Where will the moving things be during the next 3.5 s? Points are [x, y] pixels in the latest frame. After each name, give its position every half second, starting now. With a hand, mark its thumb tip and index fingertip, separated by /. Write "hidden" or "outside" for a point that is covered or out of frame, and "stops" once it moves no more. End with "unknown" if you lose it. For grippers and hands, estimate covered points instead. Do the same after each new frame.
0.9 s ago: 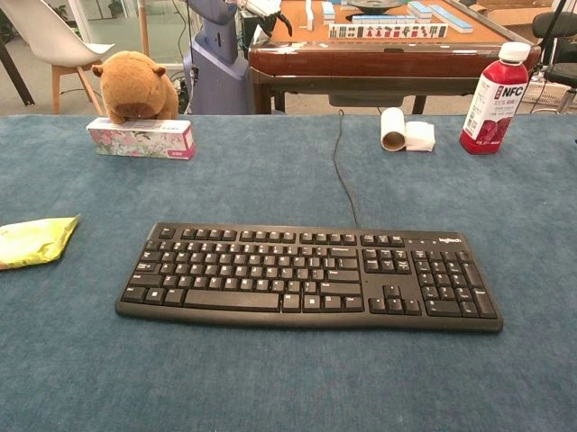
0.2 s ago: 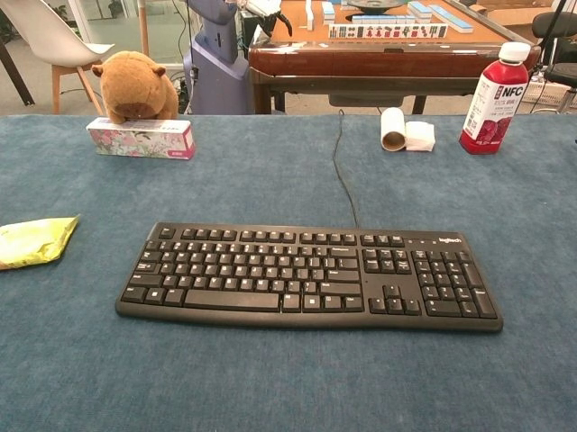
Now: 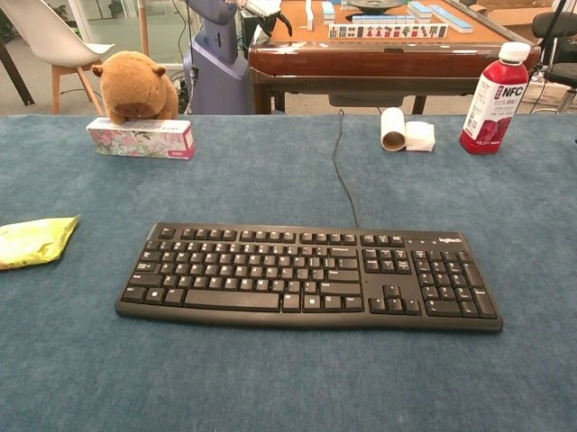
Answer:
robot hand: outside [574, 236]/[524, 224] [537, 254]/[494, 245] [519, 267]/[479, 265] [511, 276]/[472, 271] [520, 253]/[475, 245] [575, 216]/[559, 199] outside

